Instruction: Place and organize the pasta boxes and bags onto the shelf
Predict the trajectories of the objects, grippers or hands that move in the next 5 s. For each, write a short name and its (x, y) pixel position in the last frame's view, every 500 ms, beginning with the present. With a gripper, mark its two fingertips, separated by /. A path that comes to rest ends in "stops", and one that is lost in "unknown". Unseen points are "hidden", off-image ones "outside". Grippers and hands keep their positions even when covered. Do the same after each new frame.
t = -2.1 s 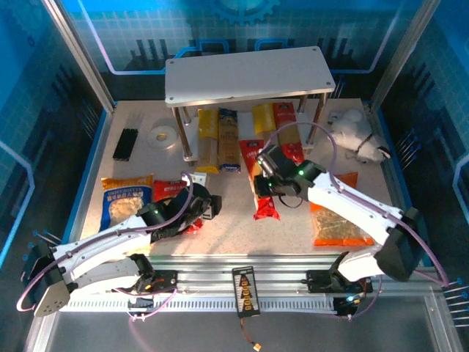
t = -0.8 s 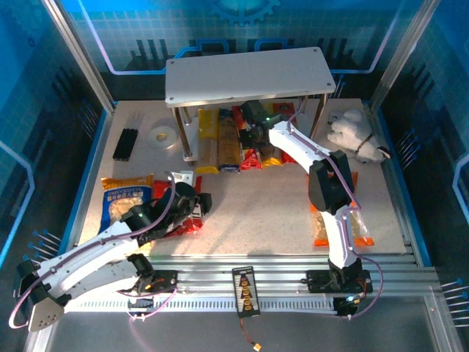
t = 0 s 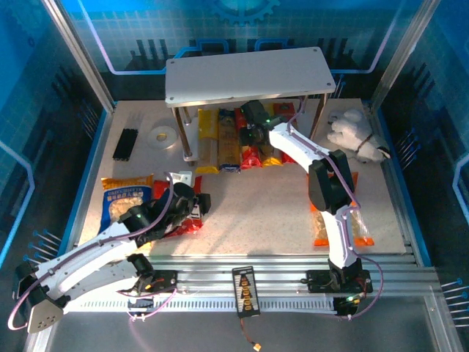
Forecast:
red pasta bag: (178, 207) (178, 207) (178, 207) (178, 207) (178, 207) (178, 207) (178, 207) (178, 207) (189, 210) (207, 212) (238, 211)
robot's left gripper: (189, 195)/(206, 196) (189, 196)/(205, 197) (190, 198)/(206, 198) (191, 199)/(207, 200) (180, 204)/(196, 203) (168, 196)/(185, 194) (159, 197)/(175, 195) (157, 198)/(173, 196) (156, 198)/(173, 196) (159, 199)/(176, 197) (164, 199)/(182, 197)
robot's right gripper: (244, 139)/(256, 138) (244, 138)/(260, 137) (262, 153)/(276, 152) (304, 180)/(330, 181) (286, 215)/(304, 216) (233, 236)/(251, 233) (197, 228)/(215, 225) (189, 227)/(205, 224) (199, 228)/(199, 228) (232, 226)/(233, 225) (265, 224)/(265, 224)

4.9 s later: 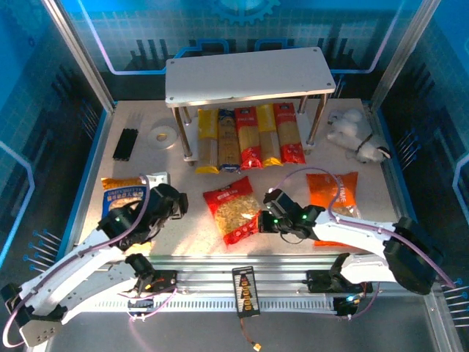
red pasta bag: (235, 210) (250, 213) stops
blue pasta bag: (125, 213) (125, 213) (125, 213) (125, 213) (126, 213) (130, 211) (148, 209) (166, 207) (177, 205) (184, 204) (187, 207)
robot's left gripper: (163, 199)/(181, 197) (156, 199)/(175, 196) (139, 202)/(165, 197) (132, 209)/(158, 200) (132, 210)/(156, 203) (144, 206)/(144, 206) (165, 204)/(166, 204) (181, 208)/(181, 208) (189, 207)/(190, 207) (199, 205)/(199, 205) (201, 204)/(212, 203)
robot's right gripper: (260, 222)/(261, 222) (269, 225)/(280, 226) (265, 207)/(283, 205) (267, 205)/(285, 203) (270, 202)/(288, 200) (272, 201)/(290, 200) (271, 201)/(289, 200) (269, 197)/(287, 195) (268, 197)/(287, 195) (270, 197)/(288, 195) (286, 192)/(308, 190)

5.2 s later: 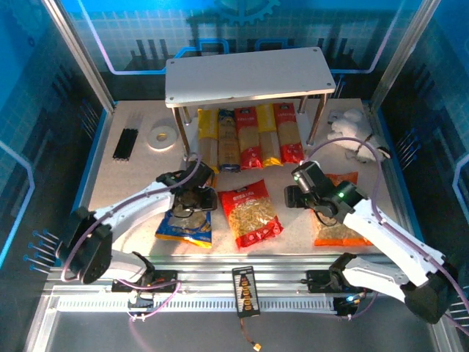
orange pasta bag: (336, 210) (336, 210) (336, 210) (336, 209) (325, 209) (307, 208) stops
robot's right gripper: (292, 194)/(314, 192) (301, 207)/(323, 204) (304, 223)/(325, 219) (317, 224)/(320, 223) (312, 220)/(313, 220) (287, 214)/(287, 214) (275, 211)/(297, 206) (294, 204)/(322, 205) (294, 206)/(320, 208) (293, 209)/(315, 210) (302, 208)/(303, 208)

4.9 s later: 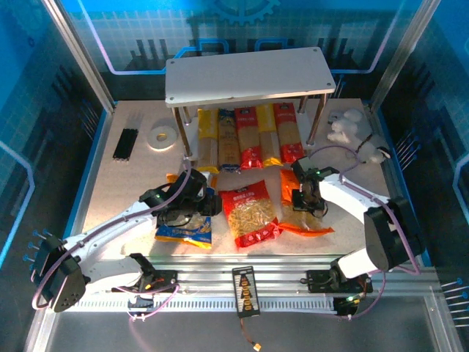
orange pasta bag: (304, 204) (311, 209) (333, 180) (329, 140) (318, 98) (306, 56) (308, 55) (306, 58) stops
robot's left gripper: (208, 204)/(219, 205) (208, 204)/(219, 205) (209, 201)/(220, 202) (216, 192)/(227, 193) (217, 188)/(228, 190) (215, 189)/(226, 190) (215, 189)/(227, 190) (215, 189)/(227, 191) (212, 191)/(224, 192) stops
robot's right gripper: (301, 208)/(303, 208) (310, 211)/(312, 211) (335, 184)/(337, 184) (354, 122)/(356, 122) (321, 52)/(323, 52) (311, 52)/(313, 52) (313, 52)/(315, 51) (289, 56)/(311, 53) (300, 61)/(319, 58) (305, 77)/(310, 76) (295, 83)/(298, 83)

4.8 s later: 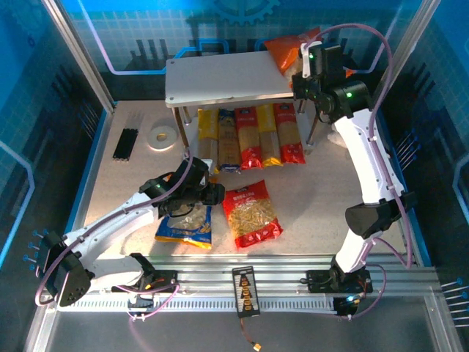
robot's left gripper: (210, 192)/(221, 193) (209, 192)/(221, 193) (208, 193)/(220, 194) (206, 194)/(218, 195) (205, 194)/(217, 195) (199, 204)/(212, 205) (195, 205)/(209, 205) stops
robot's right gripper: (300, 80)/(303, 80) (282, 87)/(285, 87) (286, 86)/(297, 85) (313, 78)/(316, 78) (308, 86)/(318, 86) (299, 107)/(320, 104) (268, 219)/(290, 210) (244, 224)/(269, 215) (241, 223)/(266, 214) (240, 220)/(254, 215) (252, 217)/(253, 217)

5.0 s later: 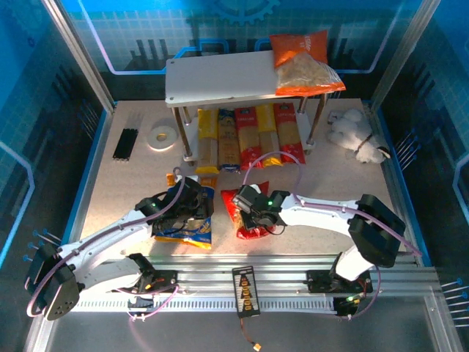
red pasta bag: (250, 210) (252, 187) (252, 151) (240, 73) (238, 62) (244, 61) (250, 61) (253, 62) (251, 65) (250, 66) (249, 71)
robot's right gripper: (252, 217)/(253, 217) (260, 209)/(261, 209) (265, 157)/(267, 156) (252, 66)/(254, 66) (245, 59)/(247, 58) (263, 50)/(264, 50) (258, 57)/(260, 56) (247, 62)/(266, 57) (261, 51)/(275, 47) (261, 58)/(262, 57) (268, 82)/(271, 81)

